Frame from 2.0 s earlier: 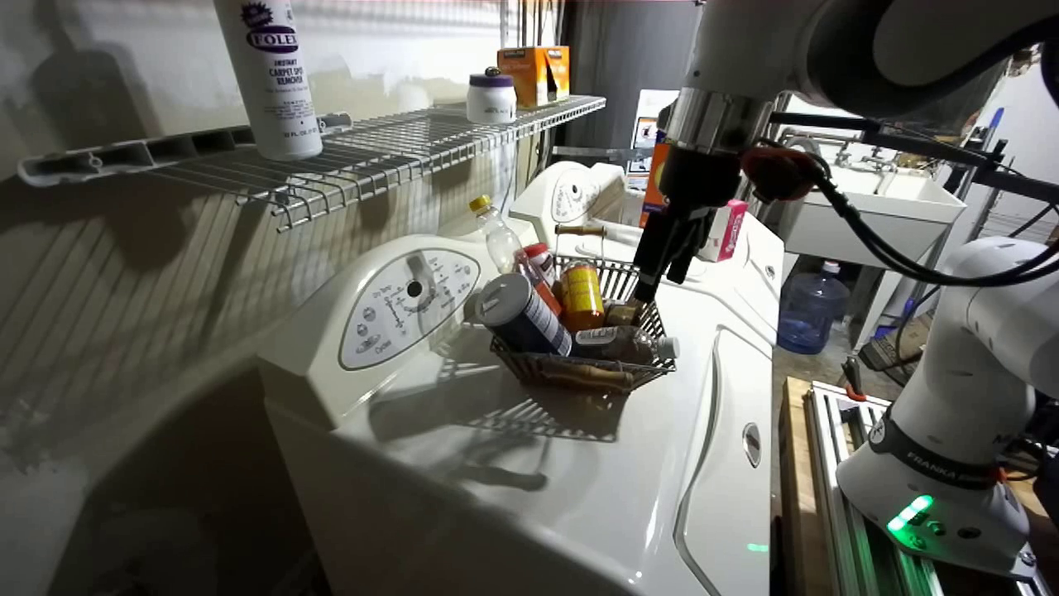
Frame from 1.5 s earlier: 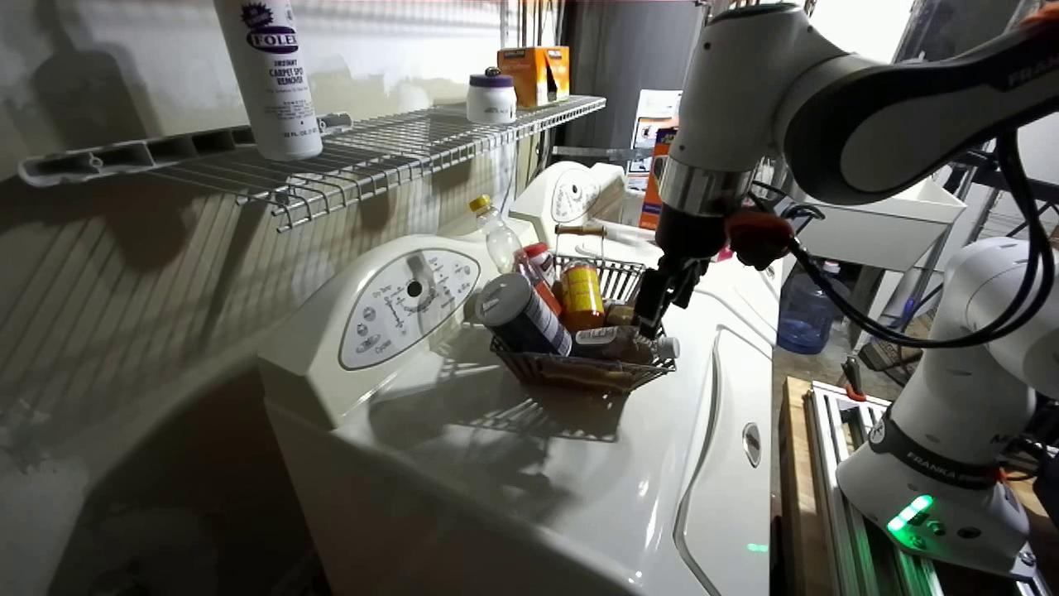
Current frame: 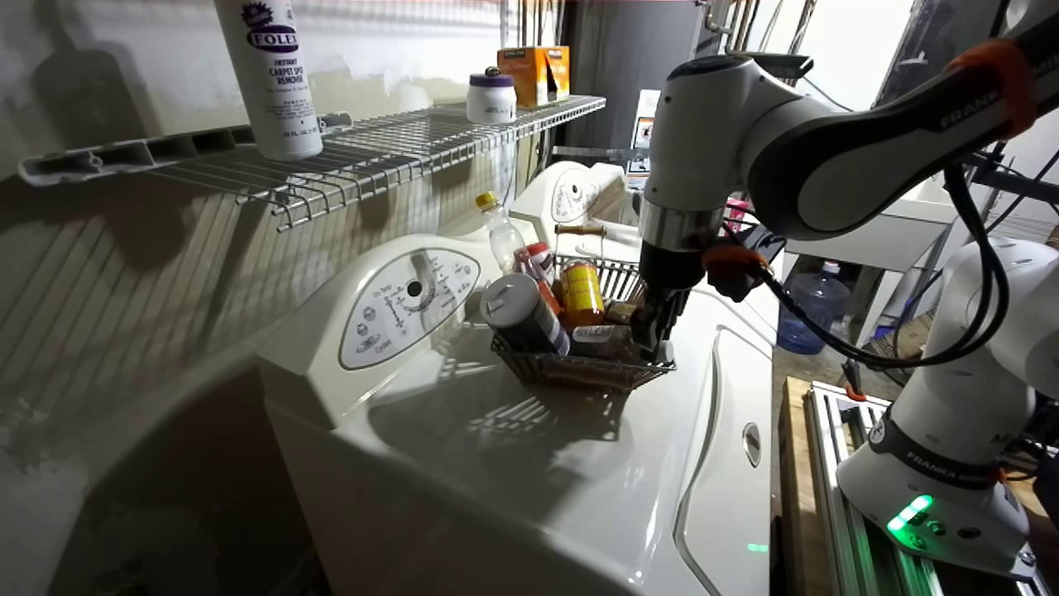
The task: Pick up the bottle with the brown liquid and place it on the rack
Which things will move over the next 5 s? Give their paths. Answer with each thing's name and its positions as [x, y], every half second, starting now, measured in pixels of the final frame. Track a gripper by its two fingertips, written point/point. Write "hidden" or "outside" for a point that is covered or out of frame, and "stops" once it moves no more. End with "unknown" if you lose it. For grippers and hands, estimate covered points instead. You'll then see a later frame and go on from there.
bottle with brown liquid: [617, 343] [616, 339] [615, 336] [614, 332] [608, 329] stops
gripper: [659, 344]/[648, 357] [659, 339]/[648, 351] [665, 320]/[653, 327] [657, 309]/[639, 310] [643, 299]/[619, 297] [629, 298]/[604, 295] [617, 288]/[592, 284] [616, 297]/[567, 285] [631, 292]/[573, 285] [648, 277]/[586, 271] [651, 277]/[587, 271]

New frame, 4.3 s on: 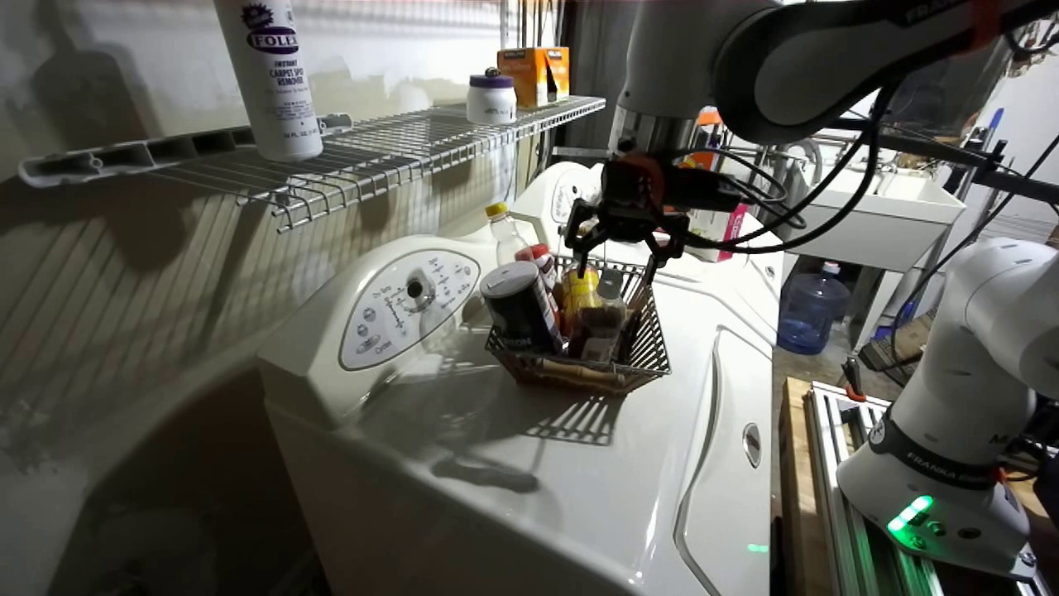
bottle with brown liquid: [602, 324] [602, 324] [602, 324] [602, 324] [602, 322] [602, 320] [602, 286] [594, 207] [585, 130] [575, 121] [557, 113]
gripper: [644, 280]/[583, 274] [651, 275]/[587, 270] [650, 276]/[587, 271] [647, 281]/[584, 276] [630, 288]/[590, 285] [622, 288]/[597, 286] [631, 244]/[605, 242] [633, 152]/[605, 147] [629, 46]/[601, 35] [622, 54]/[593, 44] [602, 44]/[575, 34]

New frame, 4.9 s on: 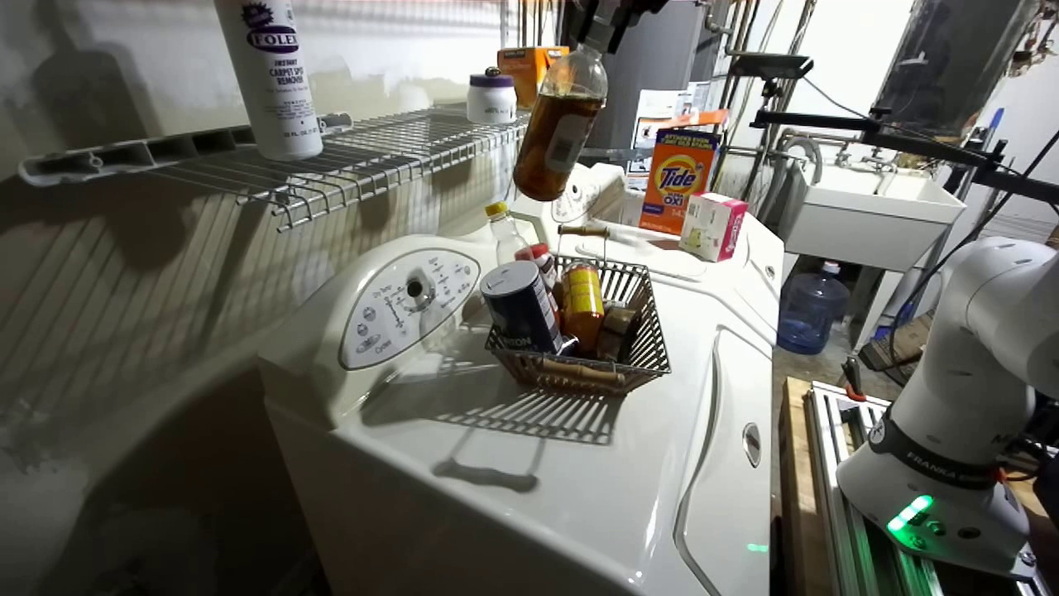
bottle with brown liquid: [563, 116] [522, 91] [477, 69] [446, 65] [432, 75] [428, 80] [423, 82] [417, 82] [410, 81] [403, 80] [398, 85]
gripper: [606, 47]/[579, 37] [565, 20]/[539, 8] outside outside [461, 13]/[436, 3] [458, 14]/[433, 6] [446, 24]/[422, 16] [443, 19]/[419, 12] [434, 17]/[410, 10] [420, 10]/[396, 3] [414, 15]/[390, 9]

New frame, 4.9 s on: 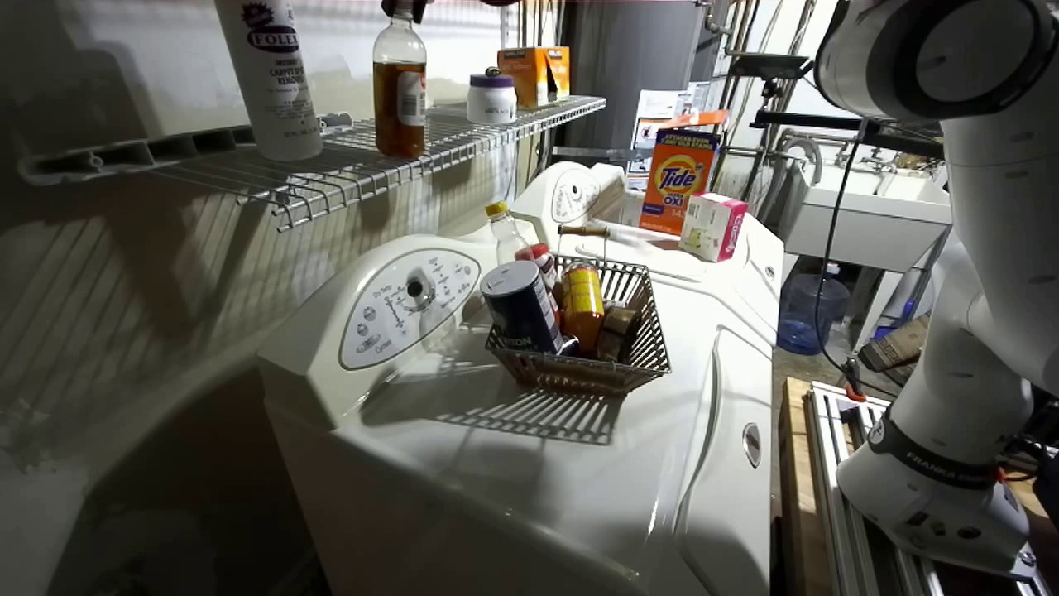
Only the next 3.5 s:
gripper: [414, 15]/[390, 9] [419, 15]/[378, 5] [426, 11]/outside outside outside outside outside [567, 24]/[521, 12]

